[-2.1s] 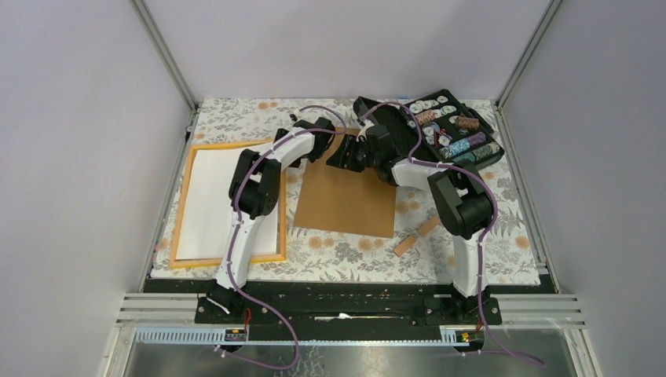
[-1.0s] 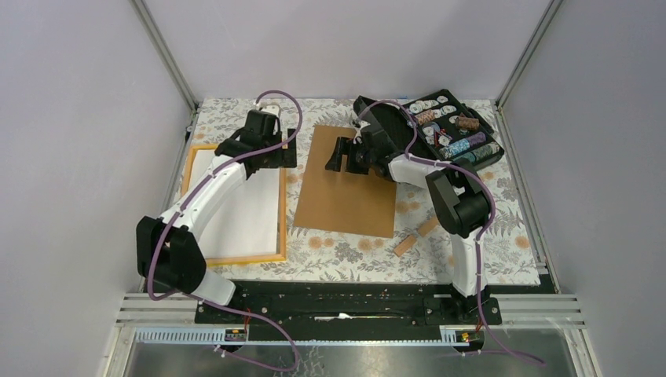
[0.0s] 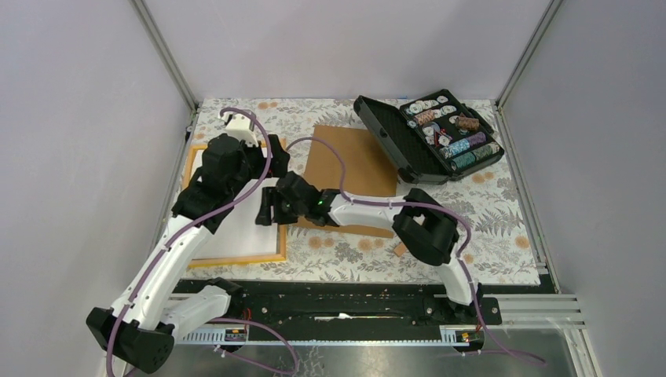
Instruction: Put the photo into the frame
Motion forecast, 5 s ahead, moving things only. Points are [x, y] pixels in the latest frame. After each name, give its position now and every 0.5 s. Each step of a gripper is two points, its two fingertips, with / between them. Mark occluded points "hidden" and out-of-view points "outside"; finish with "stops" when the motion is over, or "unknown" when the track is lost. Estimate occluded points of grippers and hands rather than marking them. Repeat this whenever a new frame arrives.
robot's left gripper: [257, 153]/[288, 154] [255, 153]/[287, 154] [255, 153]/[287, 154] [254, 153]/[286, 153] [291, 164]/[318, 169] [281, 169]/[309, 168] [284, 172]/[310, 169] [291, 194]/[316, 188] [294, 207]/[319, 201] [301, 207]/[324, 201] [301, 203]/[322, 194]
robot's right gripper: [257, 222]/[272, 220] [252, 241]/[267, 239] [260, 238]/[275, 235] [266, 233]/[285, 227] [336, 242]/[363, 231] [382, 224]/[411, 224] [371, 211]/[398, 214] [378, 209]/[399, 214] [378, 211]/[397, 215] [380, 221]/[400, 226] [379, 219]/[397, 224]

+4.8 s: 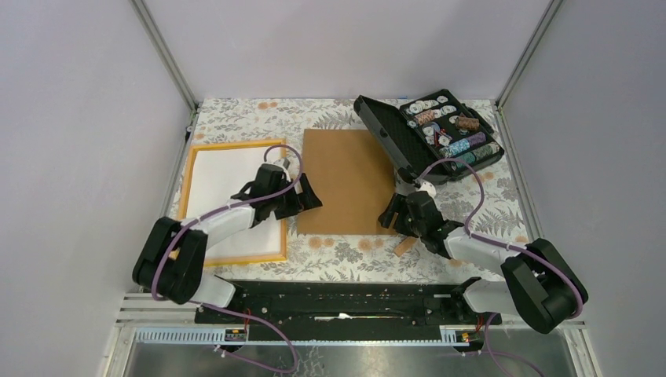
brown backing board: [347, 182] [344, 168] [340, 169] [337, 163] [327, 163] [318, 169] [316, 178] [314, 183] [320, 191] [324, 198] [327, 202]
robot's left gripper: [300, 212]/[322, 203] [311, 192]/[327, 183] [306, 198]/[314, 194] [308, 186]/[308, 186] [288, 164]/[288, 164] [286, 171]/[286, 171] [284, 178]/[284, 178] [284, 181]/[284, 181] [293, 193]/[293, 193] [293, 197]/[294, 198] [296, 198]/[311, 211]
robot's right gripper: [378, 219]/[397, 224] [369, 222]/[385, 228] [357, 231]/[373, 236] [355, 232]/[375, 235] [362, 228]/[387, 230] [337, 186]/[358, 199] [325, 118]/[347, 141] [318, 130]/[341, 144] [324, 135]/[343, 145] [326, 143]/[341, 152] [337, 154]/[351, 162]

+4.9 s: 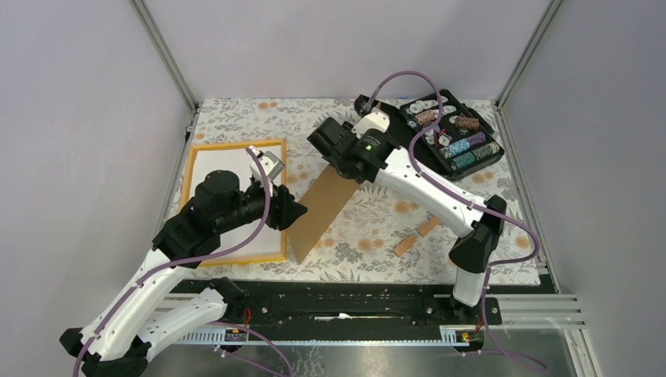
brown backing board: [326, 202] [334, 202] [345, 204] [352, 206] [347, 208] [348, 207] [358, 203] [370, 200] [376, 198] [388, 195] [362, 193]
yellow wooden picture frame with white sheet: [231, 204] [231, 204] [231, 204] [231, 204] [231, 204] [231, 204] [231, 204] [233, 204] [264, 197] [283, 195] [285, 195]
robot's left gripper: [296, 198]/[308, 208] [292, 190]/[314, 208] [282, 182]/[308, 197] [283, 183]/[309, 196] [283, 185]/[309, 198] [271, 191]/[302, 192] [268, 188]/[292, 177] [282, 195]/[300, 185] [309, 190]/[324, 182] [327, 186]/[344, 177] [264, 145]/[288, 141]
robot's right gripper: [335, 153]/[349, 161] [351, 167]/[362, 174] [362, 178]/[375, 186] [360, 175]/[374, 184] [370, 185]/[370, 185] [369, 185]/[369, 185] [379, 182]/[379, 182] [394, 184]/[394, 184] [398, 183]/[398, 183] [417, 184]/[417, 184] [386, 174]/[386, 174]

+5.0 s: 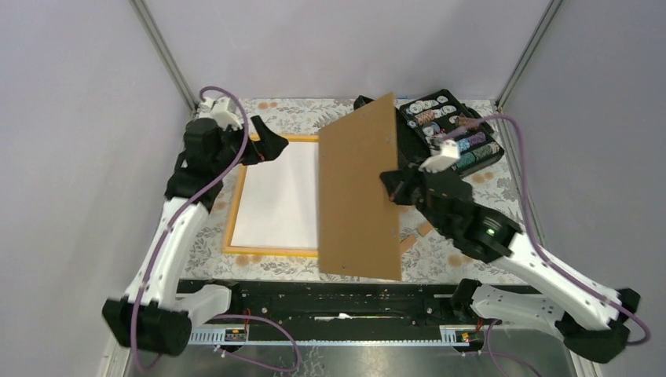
brown backing board: [359, 193] [305, 186] [278, 179] [274, 176] [274, 176] [275, 177] [275, 180] [278, 185] [280, 190] [282, 193] [293, 194]
robot's left gripper: [262, 144]/[287, 140] [240, 165]/[271, 164] [231, 165]/[264, 162] [231, 165]/[264, 163] [231, 165]/[265, 163] [231, 165]/[265, 163] [231, 165]/[264, 163] [229, 165]/[262, 162] [232, 165]/[265, 162] [237, 167]/[270, 164] [243, 177]/[274, 171]
robot's right gripper: [382, 173]/[382, 173] [324, 163]/[324, 163] [304, 154]/[304, 154] [301, 150]/[301, 150] [299, 148]/[299, 148] [301, 152]/[301, 152] [300, 159]/[301, 160] [303, 177]/[326, 183] [316, 192]/[341, 191] [322, 205]/[339, 203] [334, 206]/[339, 206]

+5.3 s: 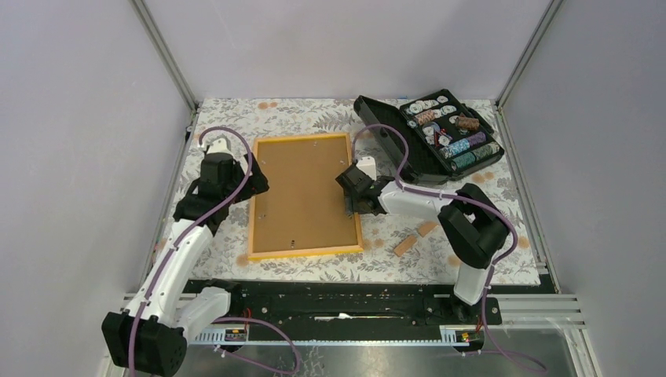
brown backing board: [305, 196] [305, 196] [304, 196] [303, 196] [303, 196] [302, 197] [294, 204] [289, 207] [288, 200] stops
yellow wooden picture frame with white sheet: [305, 196] [305, 196] [304, 196] [303, 196] [303, 196] [302, 197] [294, 204] [289, 207] [288, 200] stops
robot's left gripper: [237, 190]/[265, 179] [243, 217]/[266, 201] [241, 214]/[264, 199] [240, 213]/[264, 199] [239, 213]/[263, 198] [239, 213]/[263, 198] [241, 228]/[261, 208] [254, 219]/[272, 202] [234, 174]/[258, 160] [237, 185]/[264, 175] [238, 186]/[266, 176]
robot's right gripper: [355, 207]/[376, 205] [352, 214]/[376, 212] [345, 211]/[360, 210] [345, 211]/[361, 211] [355, 212]/[357, 212] [354, 212]/[357, 212] [349, 214]/[351, 213] [341, 186]/[343, 184] [318, 187]/[346, 175] [299, 237]/[328, 235] [307, 236]/[334, 236]

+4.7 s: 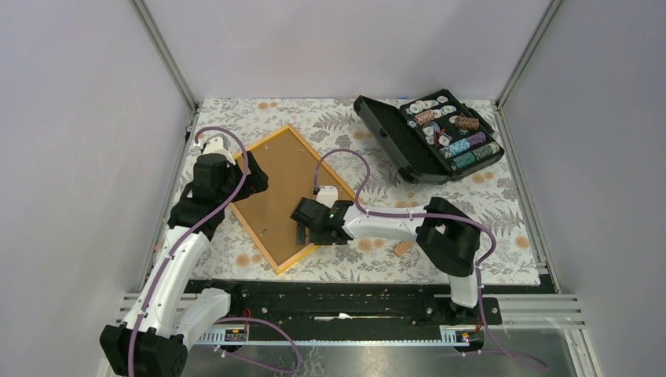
brown backing board: [288, 198] [288, 198] [289, 194] [283, 219] [286, 223] [291, 221] [293, 219] [290, 211] stops
yellow wooden picture frame with white sheet: [288, 198] [288, 198] [289, 194] [283, 219] [286, 223] [291, 221] [293, 219] [290, 211] stops
robot's right gripper: [304, 240]/[332, 239] [305, 235]/[331, 234] [317, 230]/[327, 231] [345, 212]/[345, 212] [348, 192]/[349, 191] [352, 208]/[367, 203] [365, 218]/[369, 217] [344, 180]/[361, 172] [324, 221]/[353, 219] [338, 223]/[361, 233] [343, 222]/[351, 225]

